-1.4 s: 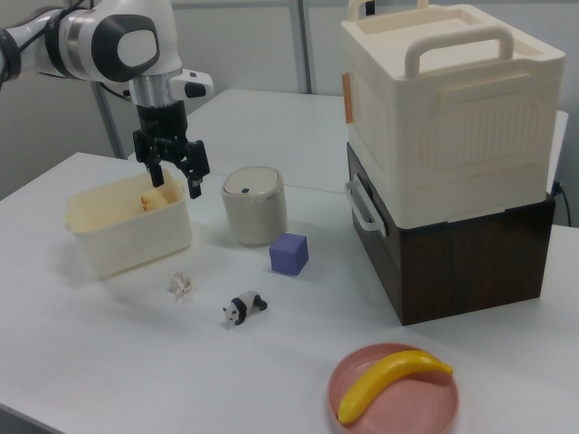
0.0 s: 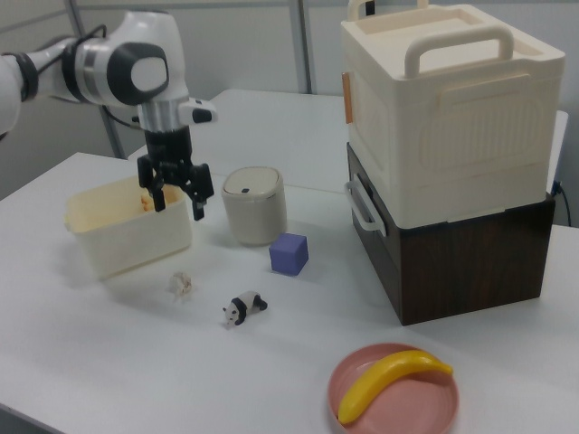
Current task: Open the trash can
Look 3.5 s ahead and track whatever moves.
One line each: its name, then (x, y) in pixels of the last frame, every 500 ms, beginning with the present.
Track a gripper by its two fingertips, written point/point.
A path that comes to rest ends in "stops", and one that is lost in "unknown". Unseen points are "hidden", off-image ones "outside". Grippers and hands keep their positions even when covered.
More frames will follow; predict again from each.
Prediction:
small cream trash can lid: (252, 180) (252, 180) (252, 180) (252, 180) (252, 180) (252, 179) (252, 169) (252, 155)
gripper: (200, 220)/(164, 212) (201, 256)/(165, 251) (231, 224)/(212, 222) (233, 177)/(224, 176) (254, 182)/(246, 181) (261, 185)/(254, 184) (244, 162)/(228, 159) (213, 175)/(180, 165)

